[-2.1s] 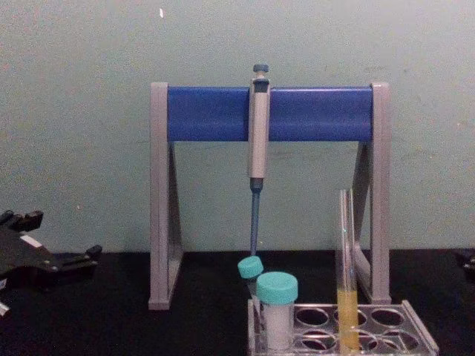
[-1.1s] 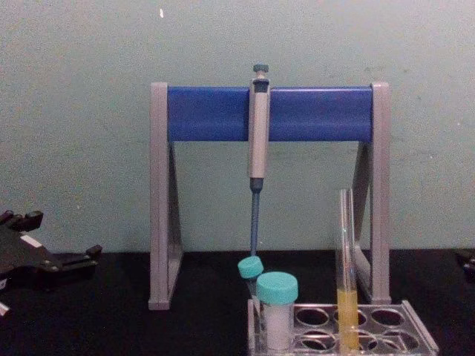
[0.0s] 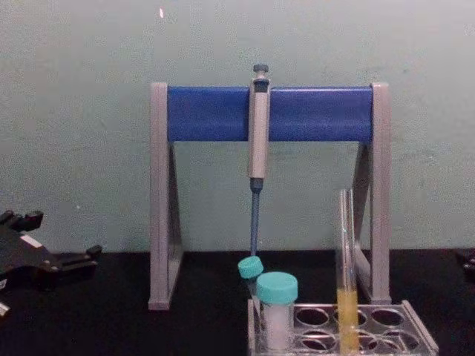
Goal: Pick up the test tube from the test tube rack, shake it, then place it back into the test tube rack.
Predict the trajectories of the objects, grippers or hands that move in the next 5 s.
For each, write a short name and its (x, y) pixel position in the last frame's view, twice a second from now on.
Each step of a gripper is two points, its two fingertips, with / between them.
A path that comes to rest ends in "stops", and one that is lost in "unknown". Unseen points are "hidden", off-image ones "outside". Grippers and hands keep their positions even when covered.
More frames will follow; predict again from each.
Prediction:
robot's right gripper: (462, 255)/outside (462, 255)/outside (461, 254)/outside (422, 250)/outside (382, 257)/(426, 234) (341, 261)/(382, 241) (314, 263)/(355, 244) (309, 261)/(349, 242) (315, 257)/(344, 244) (326, 253)/(337, 248) (326, 252)/(336, 248)

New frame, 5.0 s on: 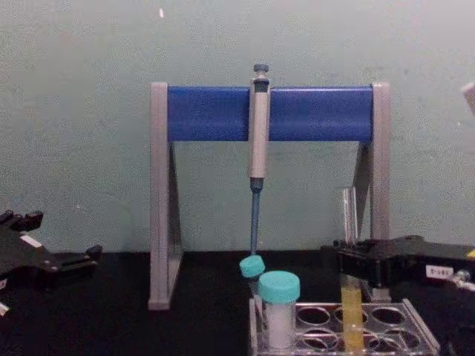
glass test tube with yellow liquid: (351, 277) (350, 260) (355, 182) (347, 168) (364, 195) (360, 200) (347, 180) (358, 175) (348, 176) (338, 176) (354, 172)
robot's right gripper: (326, 252)/(336, 248) (326, 234)/(337, 228) (332, 156)/(343, 150) (324, 143)/(335, 138) (366, 156)/(378, 151) (326, 175)/(337, 170) (327, 150)/(338, 146) (354, 153)/(365, 149) (343, 185)/(353, 180) (311, 154)/(321, 150) (333, 144)/(344, 140)

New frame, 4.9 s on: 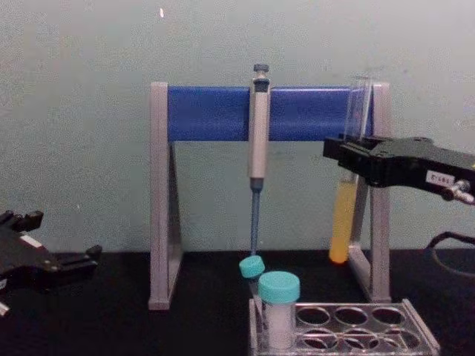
glass test tube with yellow liquid: (349, 171) (370, 175) (384, 197) (334, 179) (343, 170) (345, 171) (345, 171) (345, 173) (353, 198) (355, 214) (355, 231)
robot's right gripper: (329, 144)/(340, 140) (343, 147)/(354, 143) (359, 169)/(370, 164) (309, 153)/(320, 149) (324, 143)/(335, 140) (329, 145)/(340, 142) (327, 145)/(338, 142) (325, 146)/(336, 143) (330, 169)/(341, 165) (332, 186)/(343, 182) (332, 201)/(343, 196)

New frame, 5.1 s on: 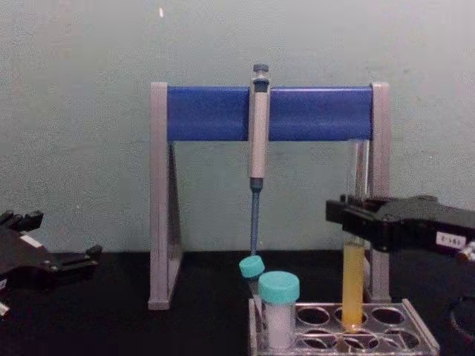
glass test tube with yellow liquid: (355, 236) (355, 258) (352, 274) (350, 279) (350, 280) (345, 279) stops
robot's right gripper: (332, 209)/(343, 204) (331, 231)/(342, 226) (328, 249)/(339, 243) (326, 255)/(337, 250) (326, 256)/(337, 250) (317, 260)/(343, 247) (308, 265)/(352, 242) (316, 255)/(362, 231) (400, 242)/(454, 219) (436, 273)/outside (430, 299)/outside

